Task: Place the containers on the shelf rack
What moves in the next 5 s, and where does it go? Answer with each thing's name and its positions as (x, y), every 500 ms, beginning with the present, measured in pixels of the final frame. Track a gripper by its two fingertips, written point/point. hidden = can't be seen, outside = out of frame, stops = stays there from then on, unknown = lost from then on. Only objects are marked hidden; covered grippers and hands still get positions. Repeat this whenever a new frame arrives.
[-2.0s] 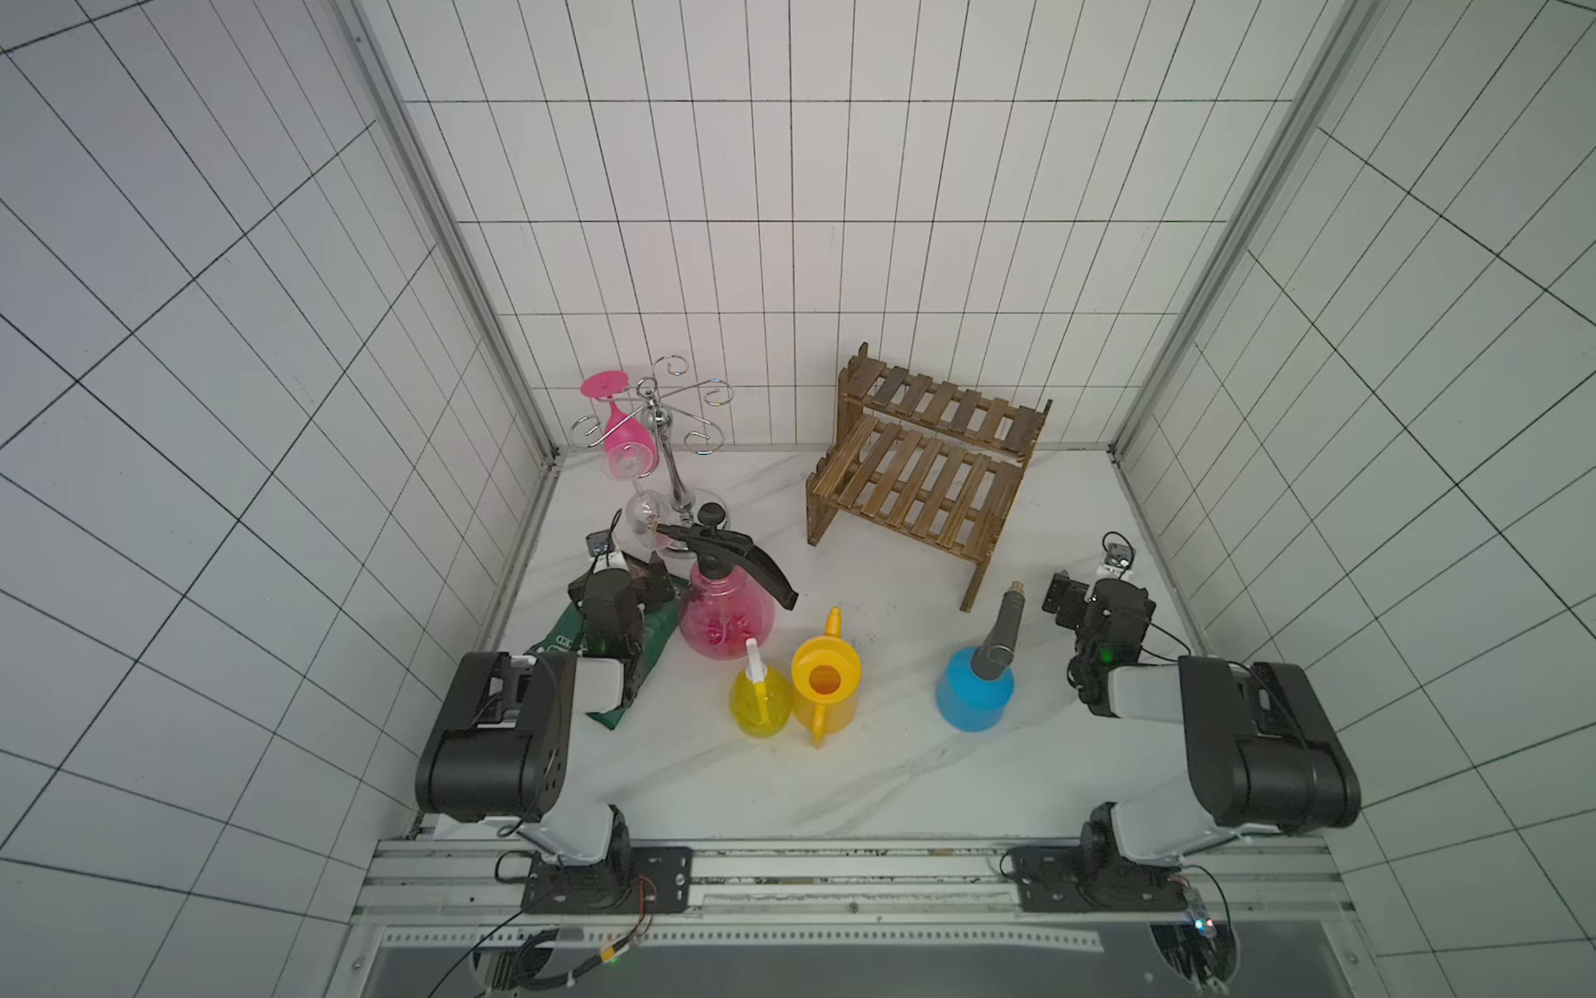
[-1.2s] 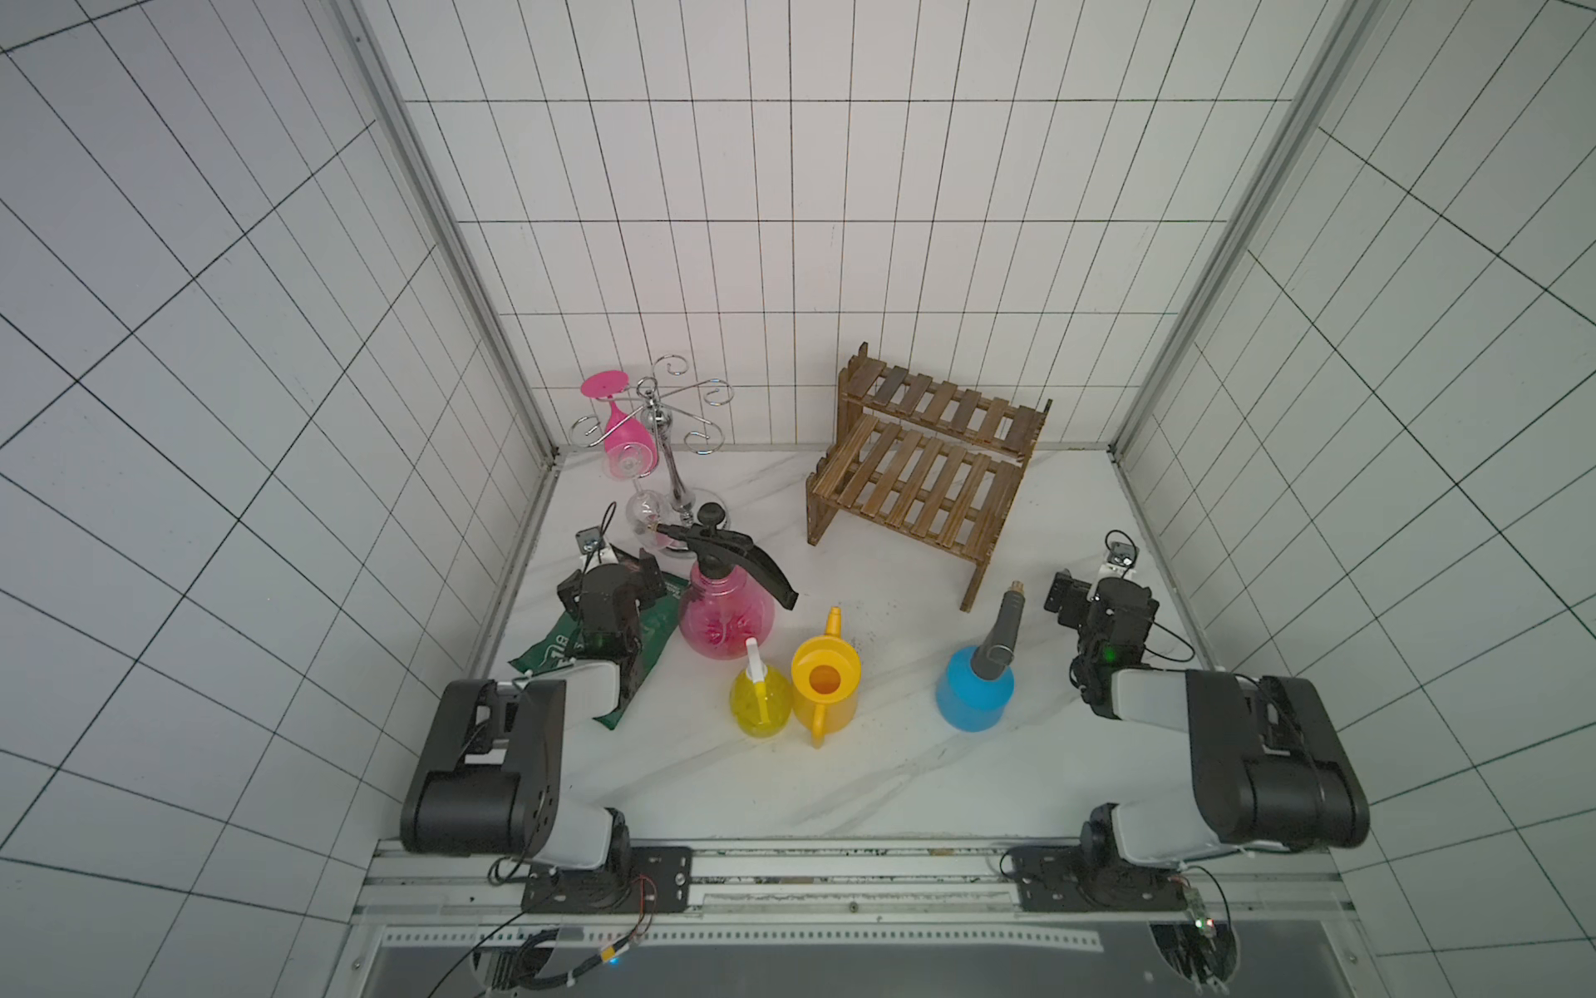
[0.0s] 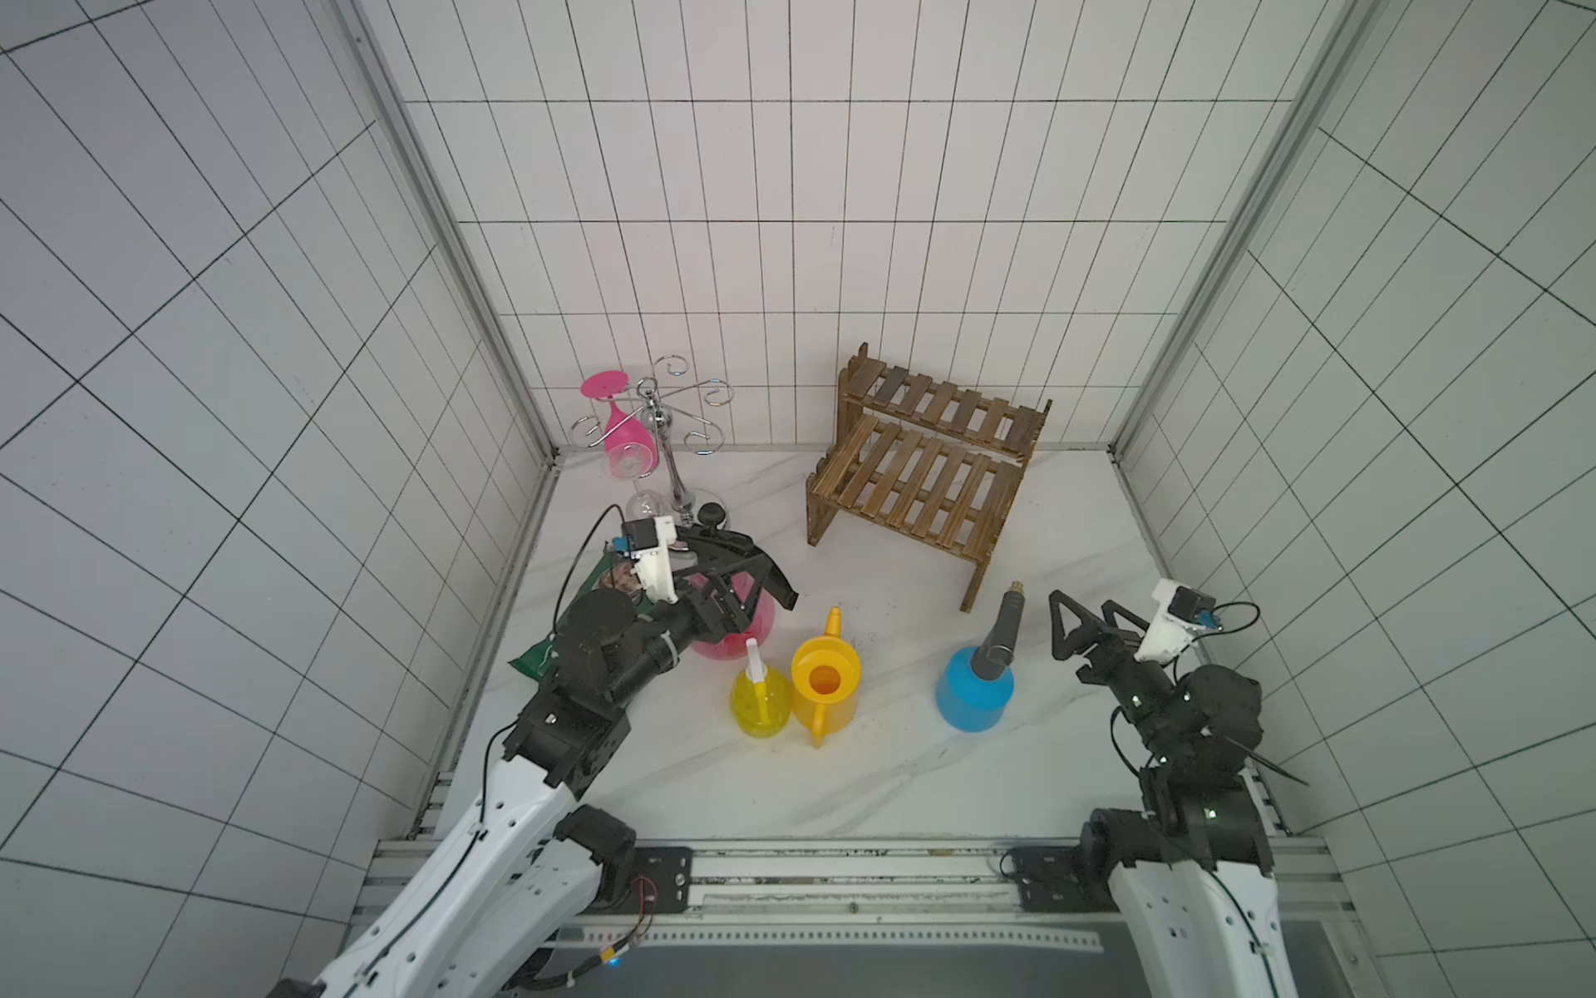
blue spray bottle: (980, 666) (980, 666) (980, 666) (983, 666) (985, 666) (988, 666) (979, 660) (970, 654) (963, 652) (956, 649) (947, 647)
robot's left gripper: (722, 563)/(766, 561) (800, 597)/(846, 621) (801, 605)/(841, 622) (813, 615)/(853, 639) (813, 616)/(851, 646) (813, 619)/(852, 653) (869, 664)/(913, 728) (942, 662)/(995, 735) (955, 621)/(1004, 668) (967, 628)/(994, 655) (969, 627)/(989, 647)
robot's right gripper: (1052, 592)/(1100, 601) (1016, 600)/(1051, 600) (994, 609)/(1045, 607) (1010, 615)/(1056, 627) (1002, 597)/(1035, 615) (997, 596)/(1013, 605) (1010, 592)/(1023, 603) (1002, 588)/(1014, 600) (994, 588)/(1005, 601) (990, 584)/(1000, 596) (985, 578)/(999, 596)

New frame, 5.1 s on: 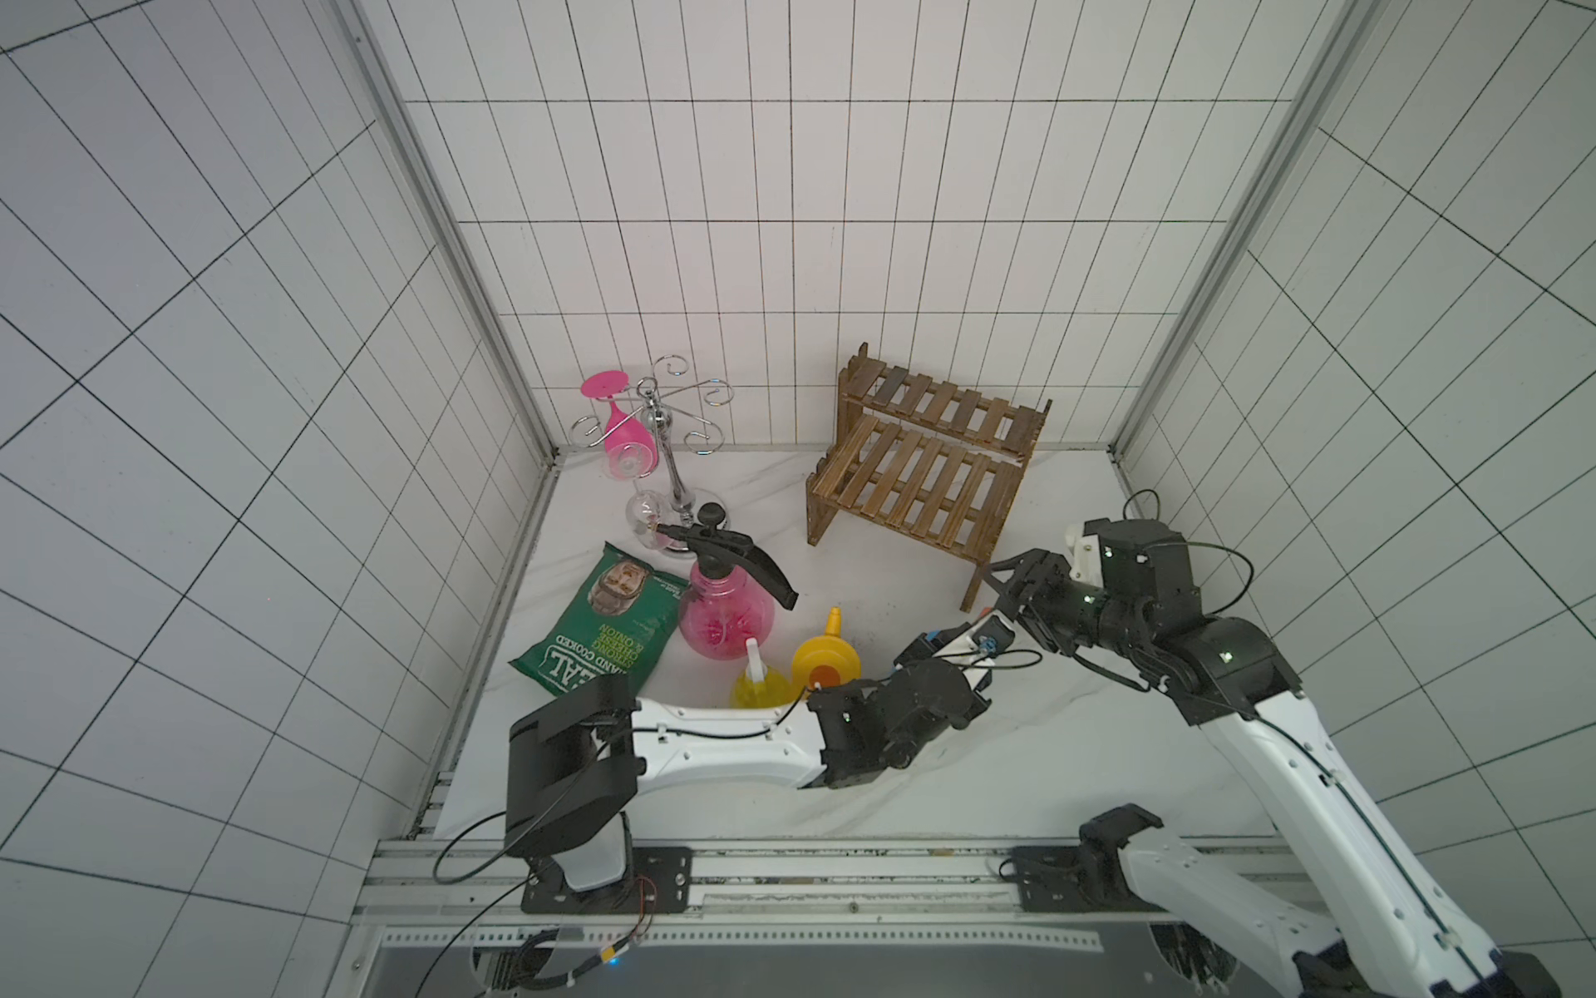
blue spray bottle: (945, 646) (928, 639) (890, 571) (870, 516) (850, 462) (853, 447) (857, 426) stops
robot's left gripper: (968, 628)/(988, 648) (928, 601)/(949, 620) (879, 527)/(899, 540) (862, 422)/(882, 433) (850, 418)/(868, 429) (852, 407)/(868, 419) (859, 389)/(875, 401) stops
robot's right gripper: (980, 570)/(1001, 598) (1001, 562)/(1034, 584) (1000, 590)/(1046, 584) (1015, 591)/(1066, 590) (1007, 592)/(1058, 592) stops

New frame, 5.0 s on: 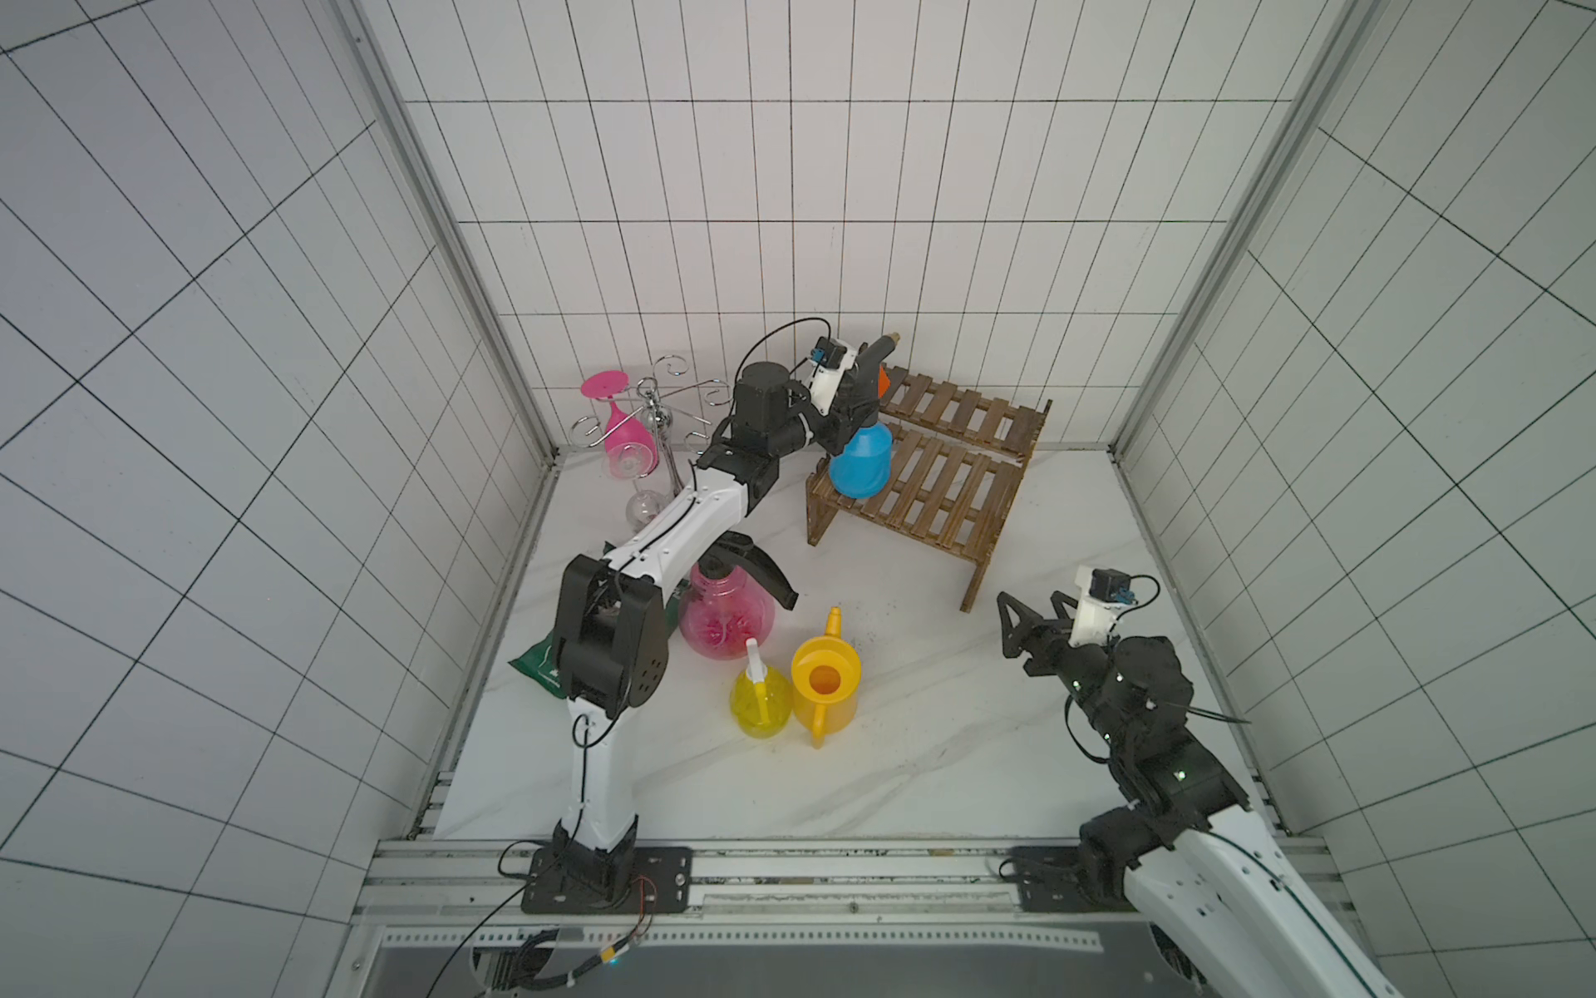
blue spray bottle: (860, 424) (868, 392) (878, 324) (895, 337) (880, 368) (865, 398) (850, 429) (857, 436) (879, 422) (906, 371) (913, 314)
robot's left gripper: (864, 390)/(879, 401) (865, 352)/(881, 365) (873, 285)/(891, 297) (894, 300)/(911, 312) (825, 314)/(835, 332) (830, 373)/(830, 395) (853, 386)/(852, 408) (862, 391)/(861, 414) (857, 368)/(861, 432) (738, 296)/(792, 350) (721, 285)/(782, 339)
robot's right gripper: (1000, 594)/(1050, 594) (1000, 594)/(1050, 594) (1001, 593)/(1051, 593) (995, 594)/(1048, 592) (979, 467)/(1020, 447) (912, 407)/(921, 357) (878, 416)/(881, 385) (875, 409)/(875, 399) (881, 411)/(881, 405) (941, 333)/(945, 329) (923, 288)/(930, 286)

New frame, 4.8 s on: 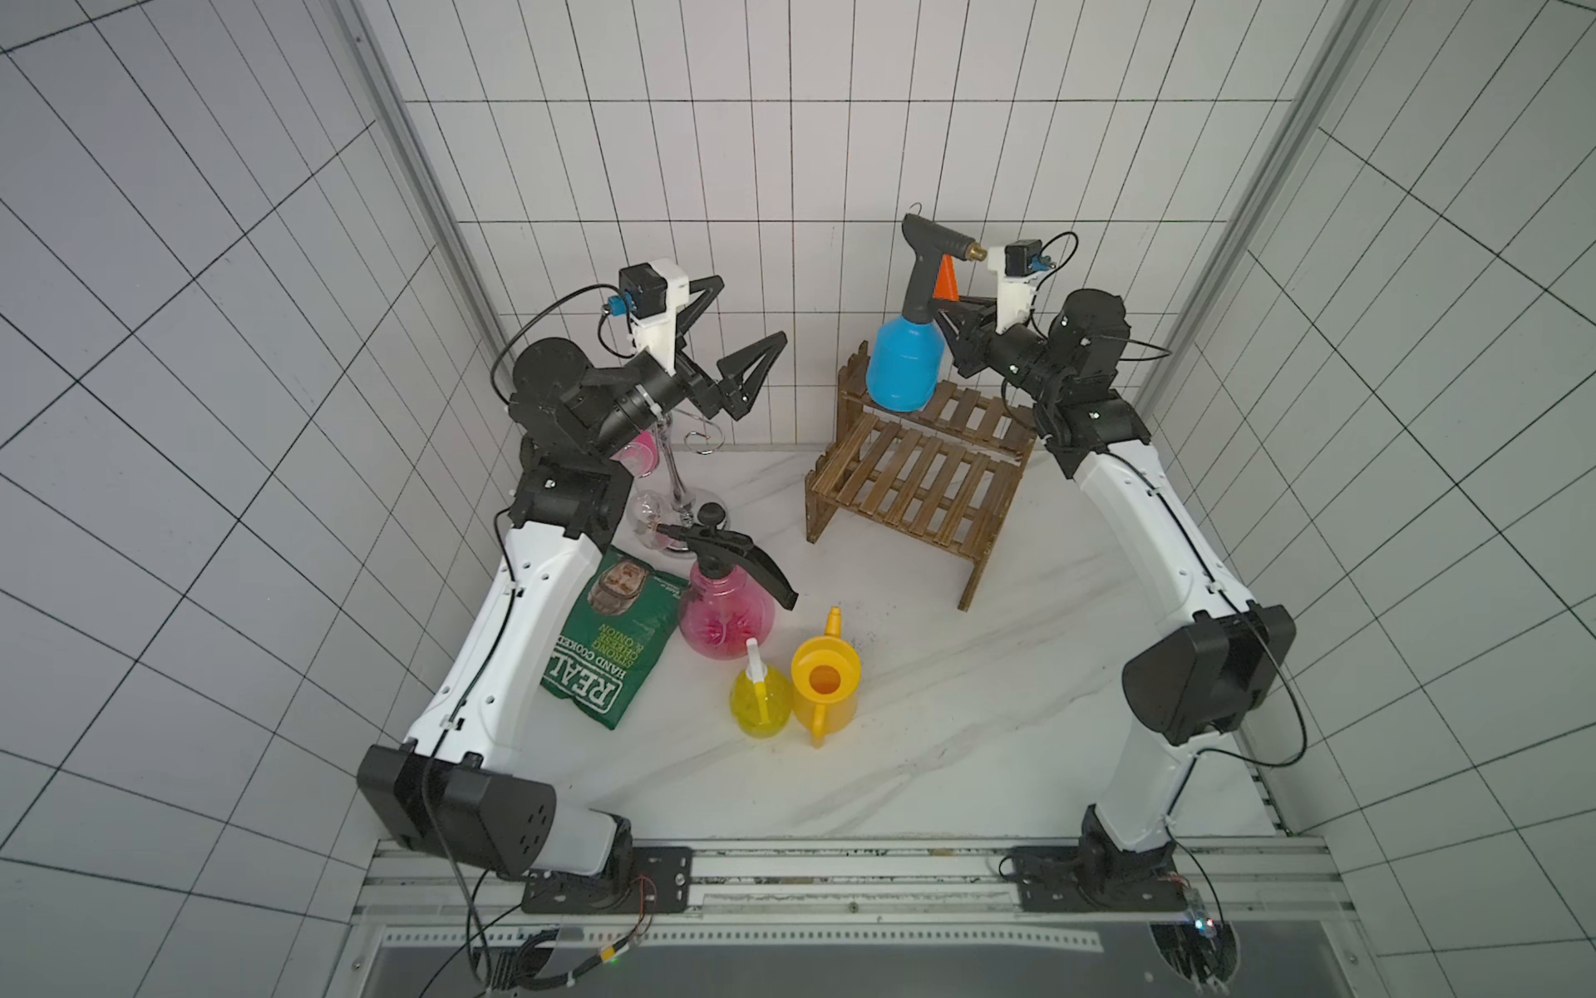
robot's left gripper: (722, 282)/(782, 337) (722, 285)/(784, 340) (722, 285)/(783, 340) (722, 285)/(784, 341) (746, 288)/(808, 352) (809, 462)/(851, 515) (773, 586)/(816, 625) (713, 598)/(764, 615) (688, 600)/(740, 613) stops
robot's right gripper: (934, 299)/(940, 296) (919, 289)/(927, 287) (914, 292)/(923, 290) (895, 306)/(931, 296) (948, 342)/(1004, 332) (961, 488)/(998, 458) (891, 638)/(918, 604) (842, 756)/(886, 718) (817, 715)/(869, 700) (807, 722)/(846, 709) (862, 705)/(875, 701)

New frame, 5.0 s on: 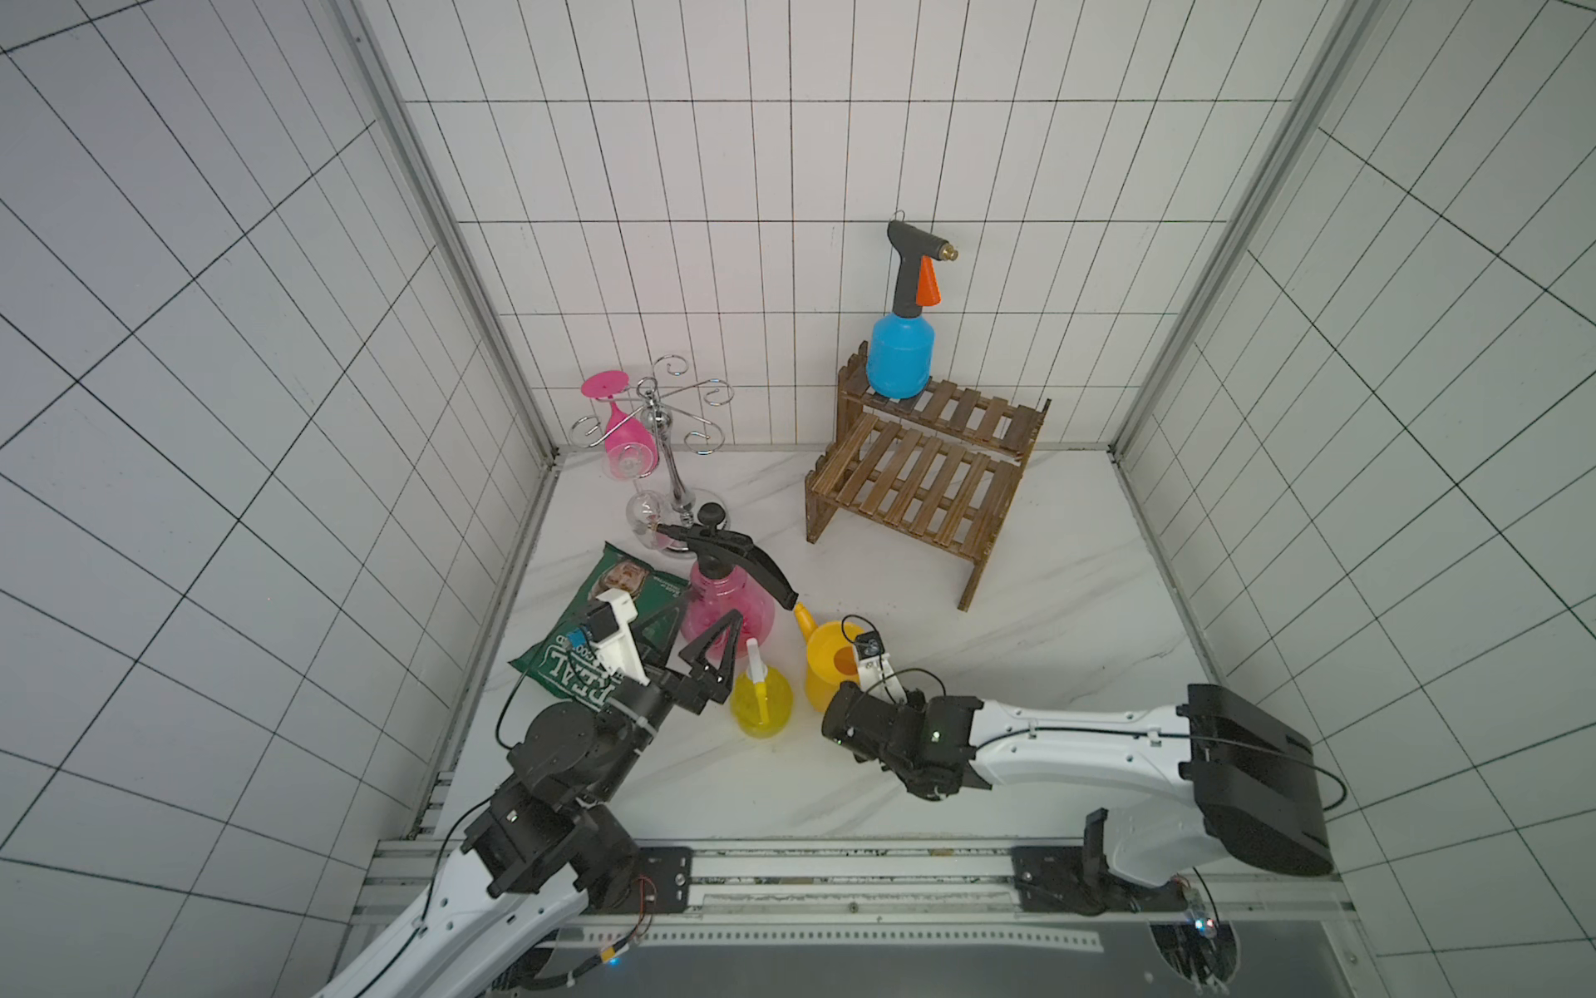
yellow watering can: (835, 666) (876, 640) (916, 614) (927, 582) (911, 601) (895, 619) (889, 623) (876, 617) (881, 608) (937, 566) (990, 490)
robot's left gripper: (686, 600)/(738, 613) (695, 601)/(748, 617) (753, 593)/(797, 617) (806, 542)/(830, 559) (868, 568)/(893, 591) (886, 568)/(895, 579) (872, 571)/(879, 580) (841, 558)/(847, 568) (836, 558)/(842, 577) (720, 577)/(753, 620) (719, 606)/(759, 640)
robot's right gripper: (862, 705)/(875, 701) (878, 703)/(886, 698) (936, 681)/(943, 675) (942, 634)/(944, 630) (932, 651)/(931, 646) (923, 667)/(922, 661) (926, 662)/(920, 628) (907, 649)/(901, 622) (909, 645)/(908, 637) (957, 627)/(959, 618) (1009, 538)/(1018, 536)

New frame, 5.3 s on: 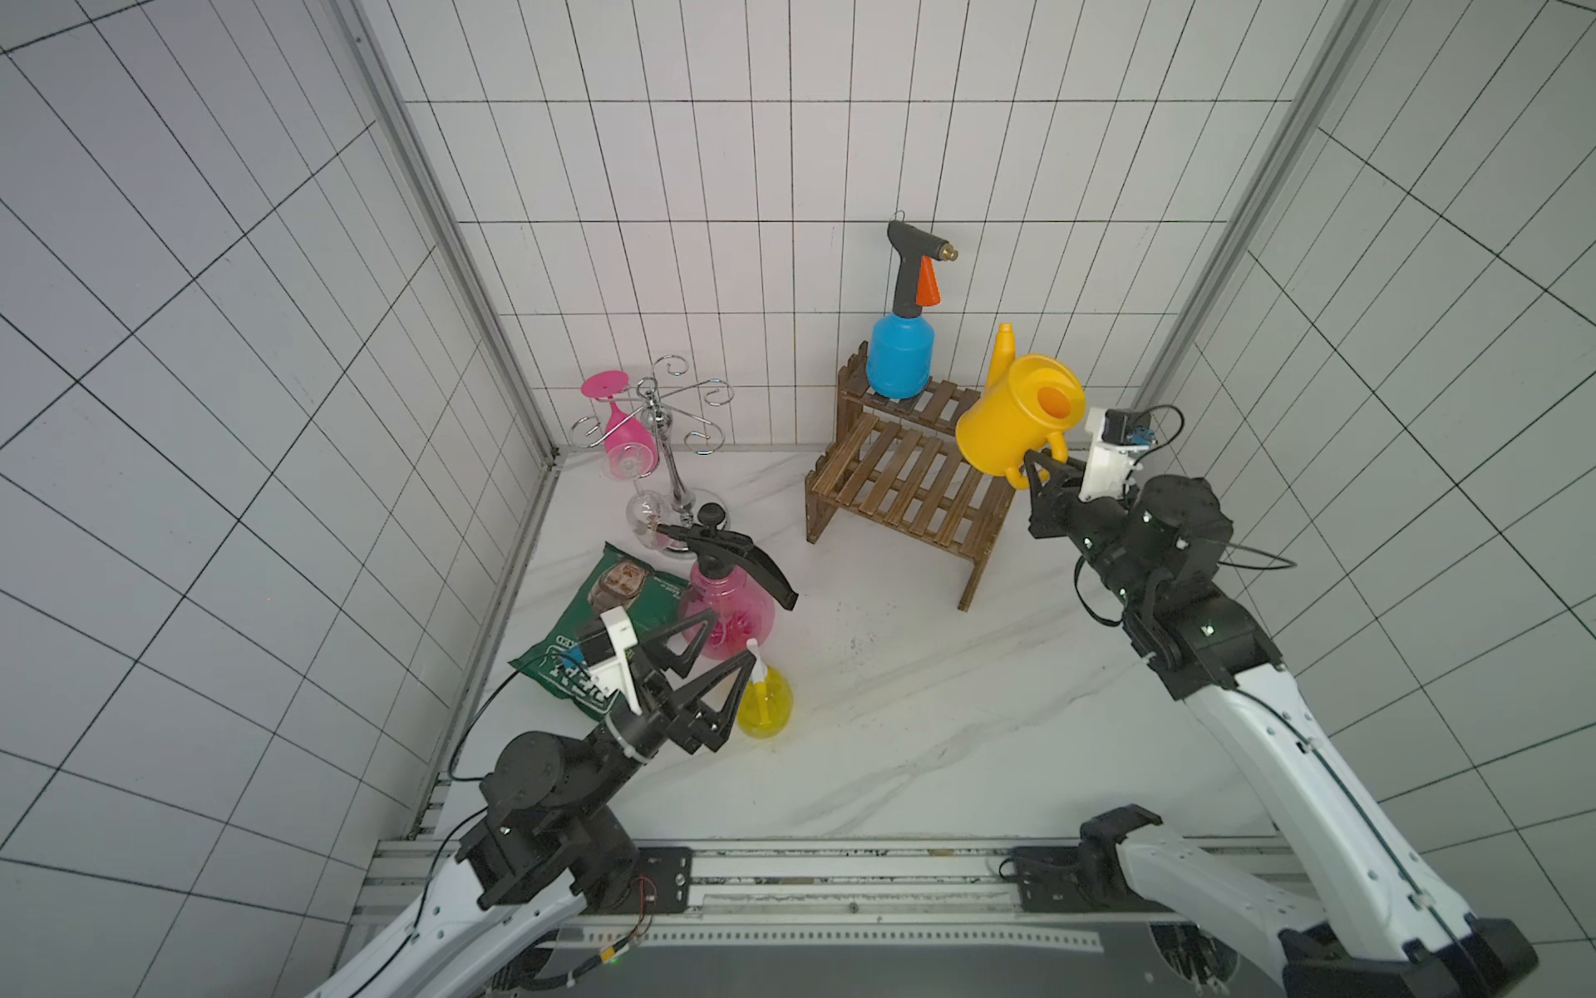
yellow watering can: (1020, 412) (1020, 376) stops
robot's left gripper: (716, 613)/(752, 652) (714, 618)/(749, 659) (714, 617)/(750, 659) (715, 617)/(751, 658) (715, 617)/(751, 658) (717, 617)/(755, 656) (716, 588)/(752, 604) (679, 587)/(717, 595) (676, 593)/(716, 603) (674, 594)/(718, 605) (656, 595)/(699, 603)
robot's right gripper: (1030, 450)/(1041, 450) (1032, 396)/(1043, 395) (1024, 386)/(1034, 385) (1020, 391)/(1032, 390) (1006, 402)/(1041, 397) (1025, 436)/(1082, 430) (890, 595)/(912, 543) (806, 618)/(827, 566) (790, 584)/(814, 533) (781, 578)/(806, 529) (774, 574)/(797, 527)

